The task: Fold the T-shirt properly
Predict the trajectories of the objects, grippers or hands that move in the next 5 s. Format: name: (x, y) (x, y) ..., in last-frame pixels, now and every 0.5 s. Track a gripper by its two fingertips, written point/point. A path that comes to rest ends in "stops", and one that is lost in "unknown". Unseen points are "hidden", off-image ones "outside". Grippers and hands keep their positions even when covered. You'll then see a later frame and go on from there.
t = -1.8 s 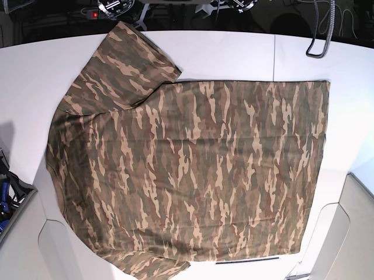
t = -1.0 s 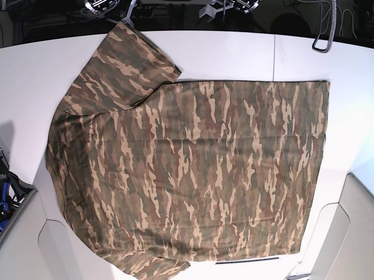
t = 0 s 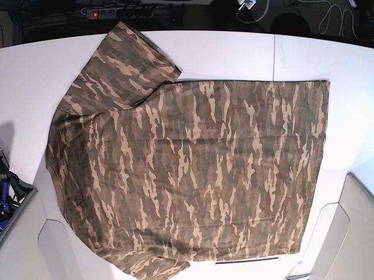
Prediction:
camouflage T-shirt: (179, 160) (179, 160) (179, 160) (179, 160) (179, 160) (179, 160) (178, 160) (178, 160) (178, 164) (178, 170) (181, 189)
robot's left gripper: outside (259, 1)/outside (297, 43)/(290, 40) (312, 64)/(293, 57) (339, 92)/(318, 87) (339, 92)/(323, 94) (318, 88)/(304, 88) (312, 89)/(311, 89) (315, 105)/(314, 105) (324, 123)/(323, 123) (330, 148)/(329, 148)
robot's right gripper: outside outside (99, 43)/(89, 48) (89, 55)/(71, 57) (115, 59)/(99, 59) (124, 55)/(108, 57) (125, 55)/(108, 57) (119, 53)/(119, 53) (118, 61)/(118, 61) (93, 99)/(92, 99) (85, 146)/(84, 146)

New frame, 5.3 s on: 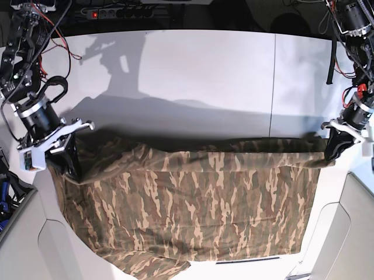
camouflage T-shirt: (182, 201) (183, 204) (183, 204) (182, 204) (182, 204) (182, 204) (182, 204) (182, 204) (182, 204) (178, 202) (178, 194)
robot's left gripper: (327, 161)/(326, 161) (313, 177)/(312, 177) (313, 196)/(311, 196) (317, 197)/(309, 197) (331, 191)/(320, 194) (331, 162)/(317, 167) (333, 159)/(319, 165) (316, 158)/(301, 163) (305, 160)/(304, 161) (313, 168)/(311, 168) (315, 161)/(314, 161)
robot's right gripper: (78, 177)/(77, 177) (72, 197)/(71, 197) (92, 217)/(92, 217) (97, 217)/(84, 219) (65, 224)/(51, 222) (31, 180)/(21, 172) (32, 150)/(24, 143) (53, 158)/(45, 151) (59, 157)/(59, 156) (44, 159)/(43, 159) (46, 146)/(46, 146)

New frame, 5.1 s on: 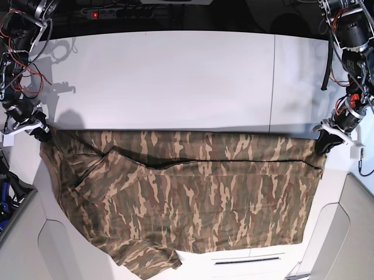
camouflage T-shirt: (178, 192) (181, 164) (180, 152) (179, 140) (178, 128) stops
robot's left gripper: (319, 156)/(318, 156) (333, 128)/(331, 128) (328, 104)/(327, 104) (329, 87)/(328, 87) (328, 83)/(326, 83) (346, 87)/(334, 88) outside/(366, 117) (358, 153)/(343, 153) (343, 171)/(330, 175) (322, 173)/(308, 178) (316, 174)/(302, 179)
robot's right gripper: (46, 141)/(46, 141) (43, 116)/(43, 116) (35, 86)/(35, 86) (32, 72)/(31, 72) (32, 72)/(31, 72) (10, 106)/(1, 101) (11, 167)/(1, 162) (37, 179)/(28, 174) (37, 184)/(28, 178) (51, 177)/(42, 172) (65, 178)/(56, 173)

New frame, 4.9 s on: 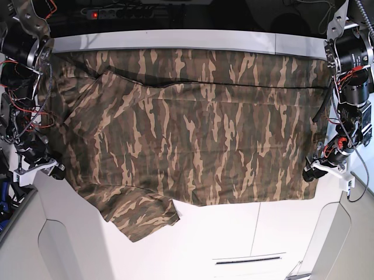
camouflage T-shirt: (178, 128) (178, 128) (178, 128) (178, 128) (178, 129) (179, 129) (177, 123) (174, 111) (169, 102) (167, 98) (167, 98)
robot's left gripper: (316, 174)/(302, 179) (316, 174)/(302, 179) (312, 172)/(298, 177) (305, 172)/(304, 172) (307, 179)/(307, 179) (315, 185)/(314, 185) (315, 167)/(315, 167) (315, 143)/(314, 142) (309, 118)/(308, 118) (323, 130)/(315, 127) (332, 145)/(318, 141)
robot's right gripper: (62, 178)/(53, 173) (68, 178)/(58, 172) (74, 175)/(65, 170) (73, 172)/(70, 171) (68, 171)/(68, 170) (66, 183)/(65, 183) (59, 161)/(58, 161) (50, 132)/(49, 132) (49, 106)/(48, 106) (39, 114)/(27, 113) (36, 145)/(22, 142)

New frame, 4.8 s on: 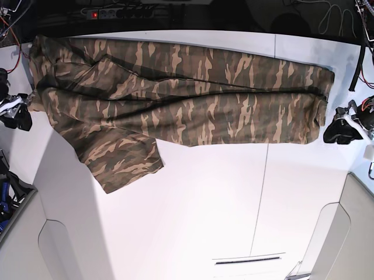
camouflage T-shirt: (167, 98) (167, 98) (167, 98) (167, 98) (167, 97) (169, 94) (169, 90) (168, 86) (167, 82) stops
robot's left gripper: (336, 143)/(323, 140) (326, 143)/(312, 140) (328, 139)/(315, 139) (309, 137)/(299, 136) (305, 141)/(305, 140) (313, 141)/(312, 141) (313, 124)/(313, 123) (313, 115)/(312, 114) (319, 114)/(318, 114) (322, 116)/(317, 112) (358, 144)/(350, 141)
robot's right gripper: (28, 128)/(17, 126) (61, 157)/(45, 154) (78, 159)/(62, 155) (92, 161)/(76, 156) (90, 152)/(90, 152) (91, 149)/(90, 149) (74, 126)/(74, 126) (77, 88)/(76, 88) (68, 71)/(68, 71) (73, 57)/(60, 58) (46, 91)/(39, 92)

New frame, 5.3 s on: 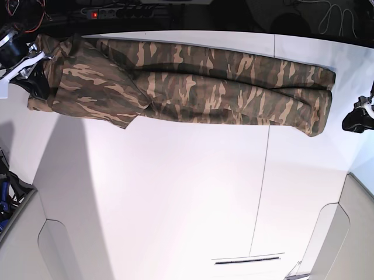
camouflage T-shirt: (168, 83) (168, 83) (168, 83) (167, 83) (167, 83) (171, 86) (191, 99) (193, 101) (183, 100) (175, 98) (171, 96)
robot's left gripper: (350, 131)/(342, 128) (341, 120)/(328, 119) (339, 109)/(326, 109) (327, 105)/(315, 105) (314, 104)/(309, 104) (314, 113)/(313, 113) (337, 145)/(336, 145) (327, 156)/(325, 155) (294, 150)/(292, 149) (251, 139)/(249, 138) (235, 139)/(224, 130)
robot's right gripper: (45, 97)/(45, 97) (53, 83)/(53, 83) (69, 83)/(68, 83) (72, 82)/(72, 82) (72, 82)/(71, 82) (72, 90)/(72, 90) (73, 101)/(66, 102) (73, 101)/(65, 102) (75, 96)/(67, 97) (68, 89)/(55, 89) (70, 77)/(58, 75)

